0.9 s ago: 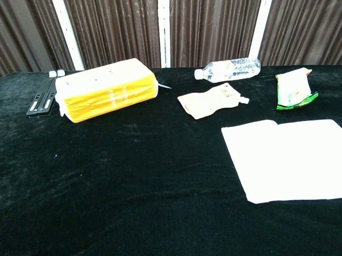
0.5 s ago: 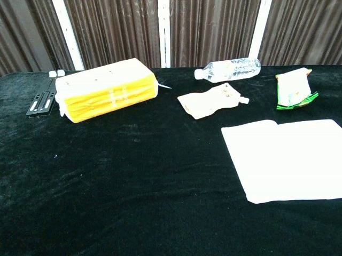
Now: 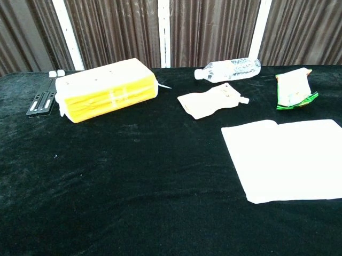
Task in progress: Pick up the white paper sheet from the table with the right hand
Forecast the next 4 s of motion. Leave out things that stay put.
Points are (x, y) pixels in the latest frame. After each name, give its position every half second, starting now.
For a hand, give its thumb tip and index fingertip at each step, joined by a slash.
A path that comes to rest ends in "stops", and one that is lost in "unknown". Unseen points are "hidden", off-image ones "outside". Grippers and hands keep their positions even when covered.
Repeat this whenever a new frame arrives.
white paper notebook: (298, 159) (298, 159) (298, 159) (298, 159) (298, 159) (298, 157) (295, 152) (304, 136) (323, 131)
right robot hand: outside (297, 154)/(279, 92) (265, 177)/(249, 120) (272, 195)/(253, 135) (275, 202)/(260, 144) (273, 201)/(264, 146) (267, 185)/(264, 135) (277, 148)/(283, 107) outside

